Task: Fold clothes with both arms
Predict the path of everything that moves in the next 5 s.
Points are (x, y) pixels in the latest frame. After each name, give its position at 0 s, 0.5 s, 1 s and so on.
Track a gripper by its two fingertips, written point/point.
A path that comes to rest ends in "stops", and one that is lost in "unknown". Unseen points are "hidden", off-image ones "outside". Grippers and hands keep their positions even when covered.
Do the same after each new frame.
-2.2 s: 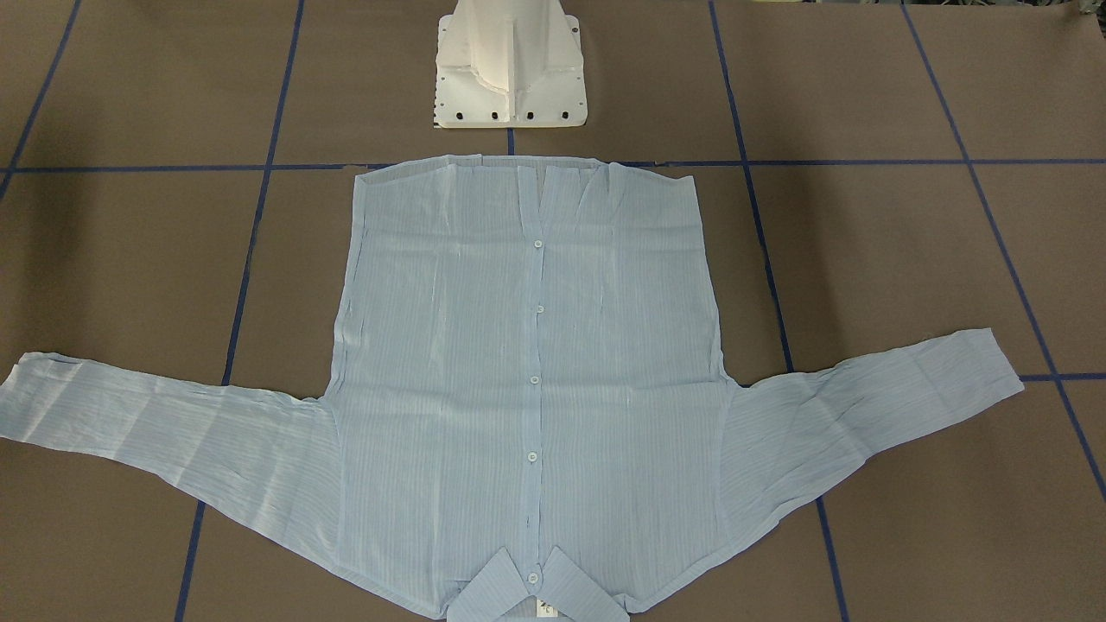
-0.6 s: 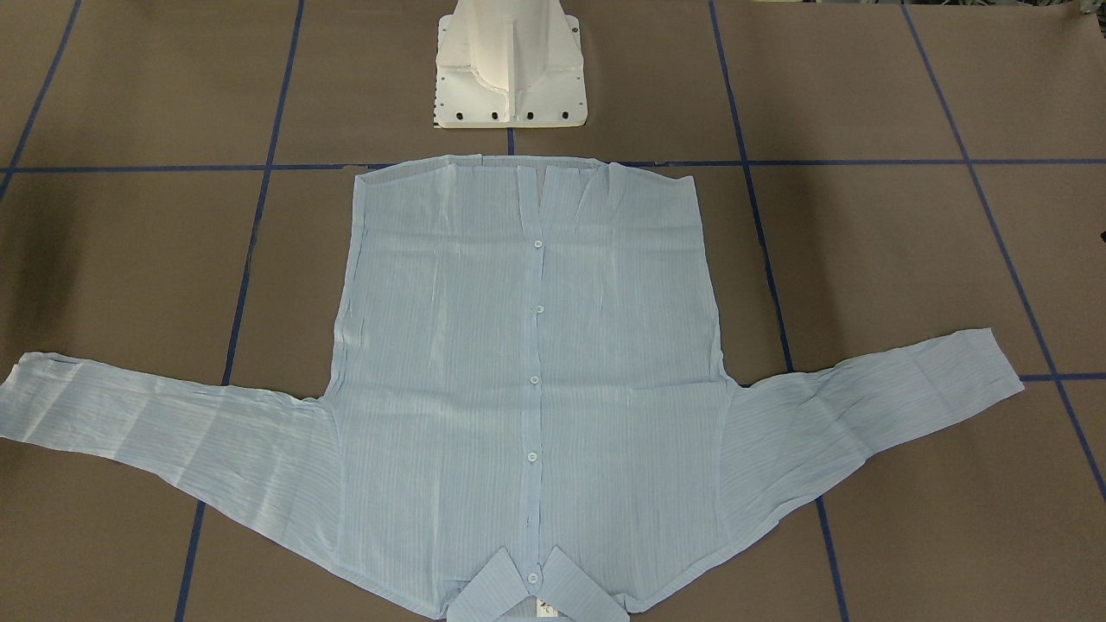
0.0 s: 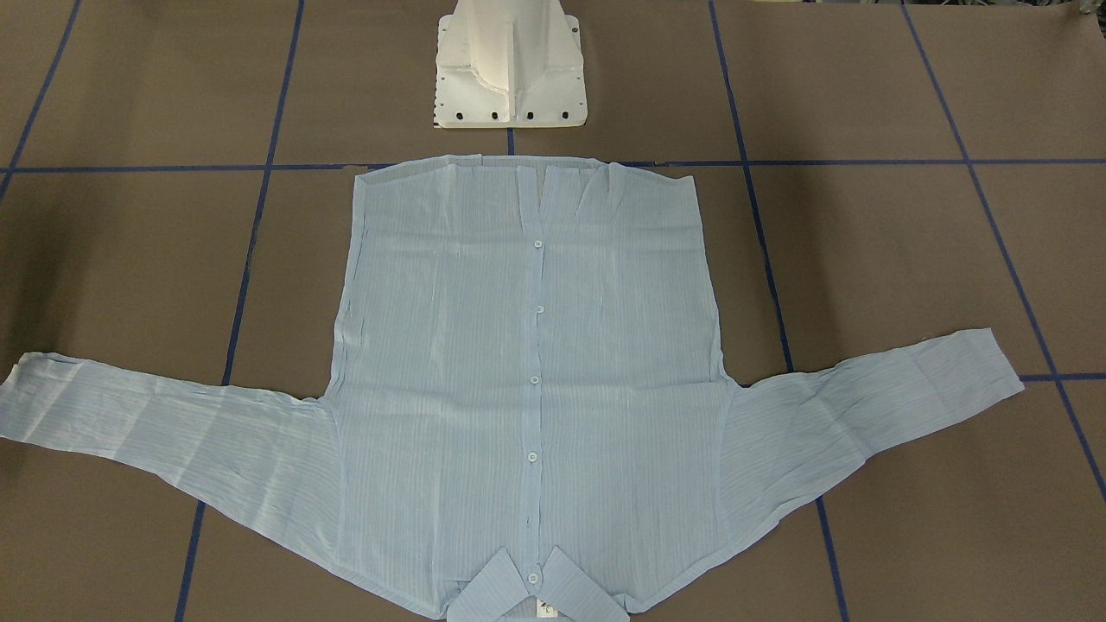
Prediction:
light blue button-up shirt: (524, 401) (524, 401) (524, 401) (524, 401) (524, 401) (524, 401) (528, 401) (533, 401) (543, 399) (558, 395) (572, 391)
robot's right gripper: outside (6, 404)/outside (13, 414)/outside (7, 414)/outside (2, 414)/outside outside outside (16, 398)/(16, 398) (187, 370)/(187, 370) (403, 370)/(403, 370) (579, 373)/(579, 373)

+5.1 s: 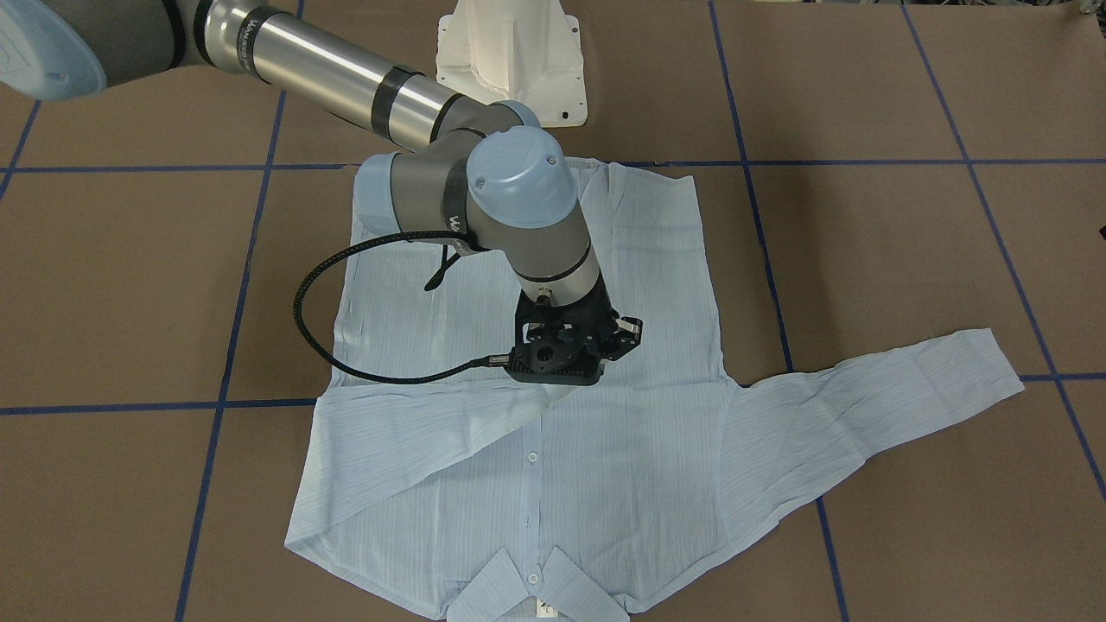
robot's left gripper: outside outside outside/(1104, 242) outside/(1102, 242) outside/(1100, 265) outside/(1072, 328) (1056, 338)/(1011, 343) (1033, 336)/(995, 343) (1005, 338)/(972, 346) (997, 333)/(969, 340) (996, 328)/(971, 334)
robot's right gripper: (597, 369)/(597, 369) (639, 356)/(639, 356) (655, 351)/(655, 351) (659, 352)/(658, 352) (714, 342)/(665, 340) (679, 343)/(608, 340) (558, 355)/(493, 351) (431, 379)/(370, 370) (370, 359)/(312, 350) stops

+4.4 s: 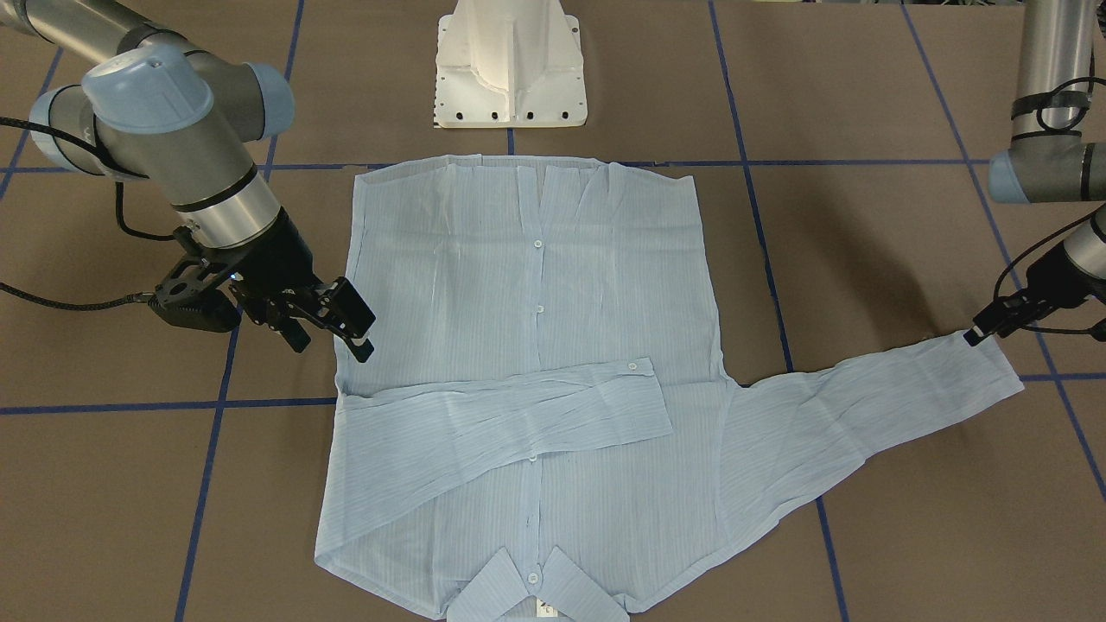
light blue button-up shirt: (582, 389) (582, 389) (582, 389) (577, 389) (570, 389) (555, 389) (540, 389) (533, 388) stops
robot's left gripper: (996, 335)/(968, 342) (996, 328)/(971, 335) (989, 330)/(974, 334) (968, 329)/(967, 329) (915, 375)/(915, 375) (766, 404)/(766, 404) (554, 380)/(554, 380) (452, 334)/(452, 335) (432, 322)/(431, 323) (442, 310)/(398, 313) (485, 281)/(435, 280)
robot's right gripper: (366, 357)/(308, 349) (364, 359)/(305, 350) (354, 360)/(296, 351) (348, 357)/(289, 349) (308, 360)/(247, 355) (245, 367)/(183, 362) (196, 365)/(132, 360) (188, 364)/(125, 358) (178, 360)/(115, 354) (178, 360)/(115, 353) (270, 312)/(211, 309)

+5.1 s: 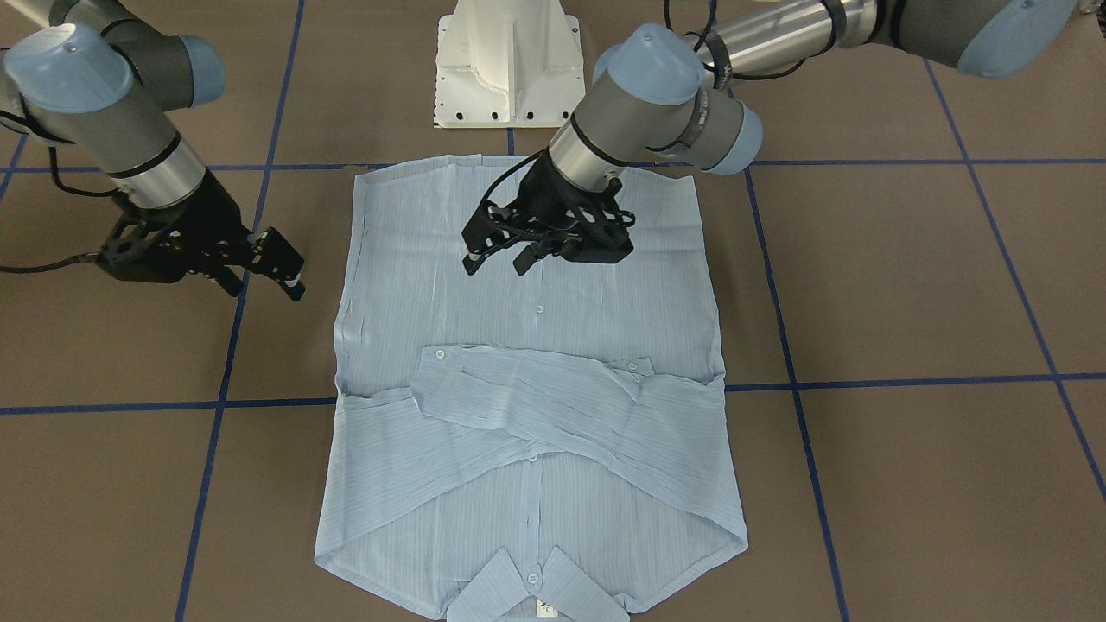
robot's left gripper: (512, 273)/(464, 271) (613, 253)/(572, 247) (648, 249)/(608, 243) (652, 251)/(612, 245) (652, 252)/(612, 247) (652, 253)/(613, 248) (653, 253)/(613, 248) (653, 254)/(613, 249) (654, 255)/(614, 250) (657, 257)/(617, 253) (702, 262)/(663, 266)
robot's right gripper: (297, 298)/(240, 294) (381, 232)/(333, 223) (392, 210)/(347, 193) (393, 203)/(352, 184) (388, 202)/(350, 184) (385, 200)/(349, 183) (385, 194)/(349, 178) (386, 190)/(351, 175) (376, 188)/(359, 180) (363, 182)/(363, 182) (360, 175)/(360, 175)

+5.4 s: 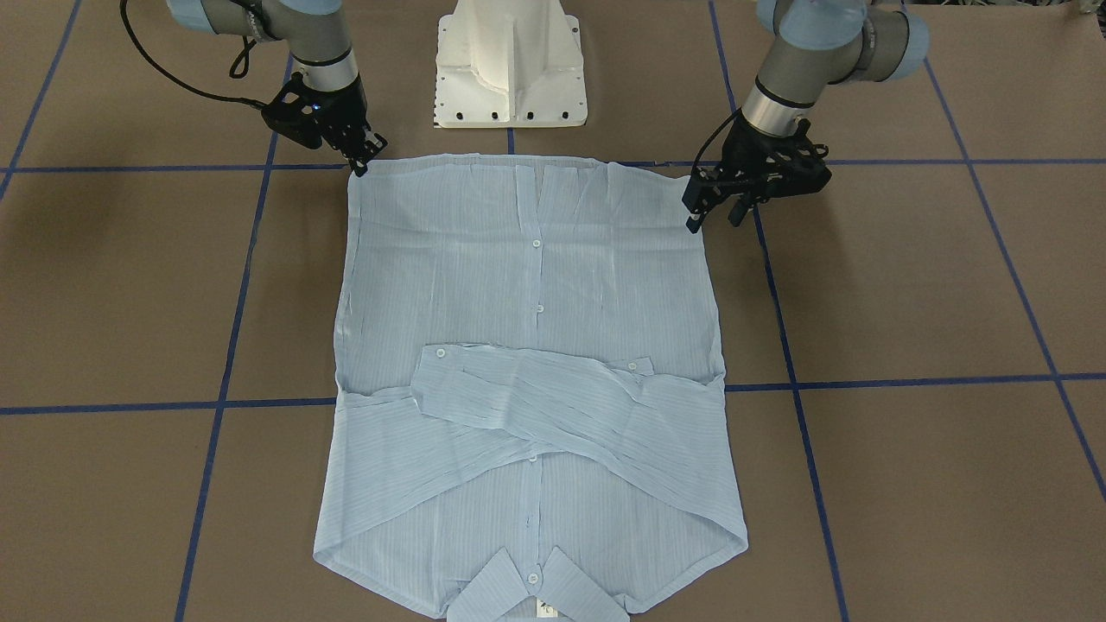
light blue button-up shirt: (529, 387) (529, 387) (529, 387) (529, 387) (529, 387) (529, 387) (529, 386) (528, 384) (525, 371) (522, 358) (521, 360)
robot's left gripper: (729, 227)/(691, 232) (714, 193)/(677, 200) (707, 187)/(673, 193) (703, 185)/(673, 191) (698, 183)/(672, 188) (693, 182)/(673, 186) (682, 183)/(681, 183) (678, 172)/(677, 172) (666, 138)/(666, 138) (651, 114)/(651, 114) (654, 139)/(654, 139)
robot's right gripper: (362, 174)/(361, 174) (363, 172)/(363, 172) (364, 172)/(364, 172) (365, 172)/(365, 172) (366, 171)/(366, 171) (367, 171)/(367, 170) (367, 170)/(367, 170) (369, 164)/(369, 164) (356, 138)/(356, 138) (346, 131)/(346, 131) (336, 161)/(336, 161)

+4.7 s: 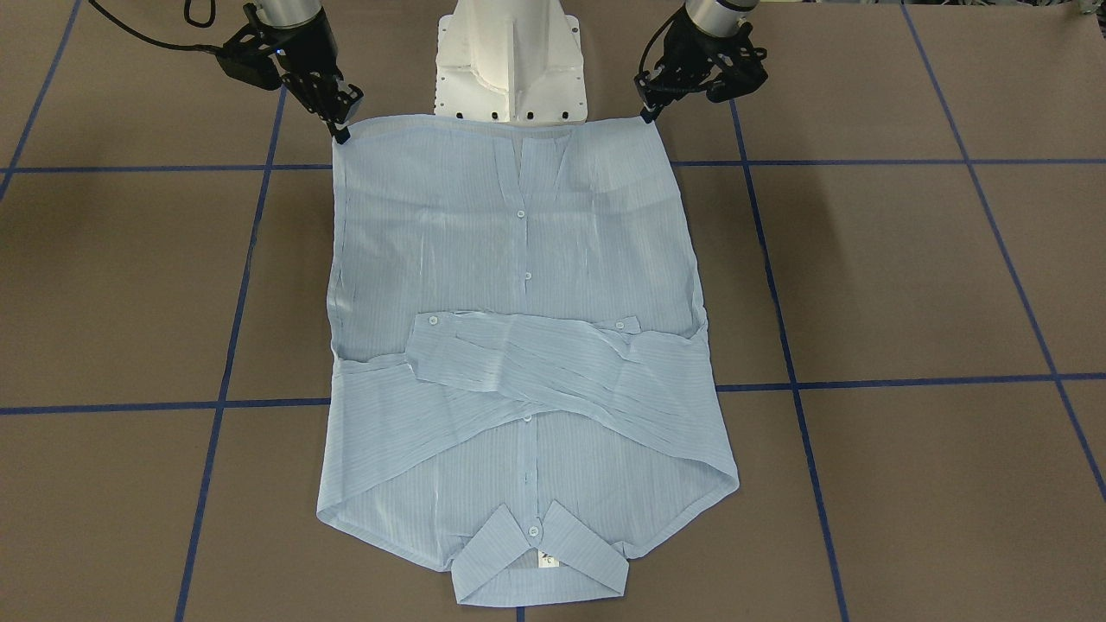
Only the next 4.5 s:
light blue button-up shirt: (520, 352) (522, 365) (523, 377) (525, 407) (527, 424) (530, 432) stops
robot's left gripper: (646, 121)/(645, 121) (677, 148)/(676, 148) (713, 186)/(713, 187) (715, 273)/(715, 273) (744, 363)/(744, 363) (764, 439)/(764, 439) (765, 488)/(765, 489) (753, 487)/(753, 487) (757, 478)/(743, 489) (764, 465)/(750, 475)
robot's right gripper: (344, 142)/(344, 142) (330, 170)/(330, 169) (320, 195)/(320, 195) (312, 266)/(312, 266) (315, 373)/(315, 373) (324, 456)/(324, 456) (319, 481)/(319, 481) (318, 490)/(318, 490) (336, 499)/(311, 477) (359, 417)/(312, 384)

